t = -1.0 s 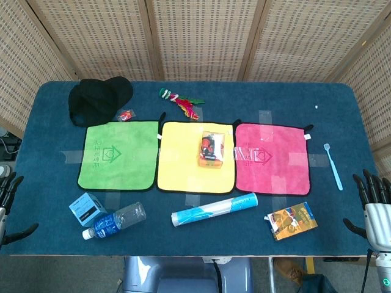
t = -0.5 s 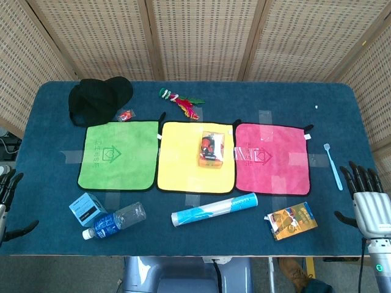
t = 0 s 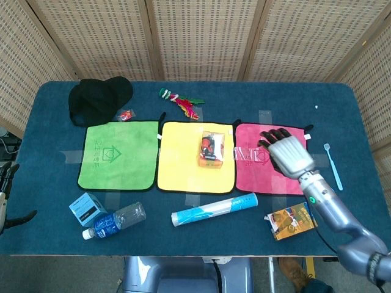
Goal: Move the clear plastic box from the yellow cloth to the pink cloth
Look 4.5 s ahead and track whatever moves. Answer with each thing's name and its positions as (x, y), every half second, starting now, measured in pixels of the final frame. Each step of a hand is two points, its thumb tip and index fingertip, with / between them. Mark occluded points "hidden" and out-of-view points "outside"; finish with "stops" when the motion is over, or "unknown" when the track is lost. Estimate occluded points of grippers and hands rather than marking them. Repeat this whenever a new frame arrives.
clear plastic box with orange contents: (211, 150) (211, 150) (211, 150) (211, 150) (220, 151) (230, 153) (244, 158) (252, 164) (260, 170) (263, 172)
left robot hand: (37, 211)/(19, 165) (38, 206)/(21, 161) (38, 203)/(21, 159) (39, 202)/(23, 159) (41, 203)/(25, 159) (42, 203)/(26, 159) (43, 204)/(29, 159) (44, 204)/(29, 159) (46, 206)/(32, 161) (47, 208)/(34, 162)
right robot hand: (274, 168)/(258, 144) (213, 148)/(205, 134) (195, 151)/(181, 139) (199, 151)/(189, 143) (208, 155)/(199, 147) (216, 156)/(208, 147) (225, 157)/(217, 148) (235, 159)/(227, 151) (251, 161)/(245, 149) (260, 151)/(252, 135)

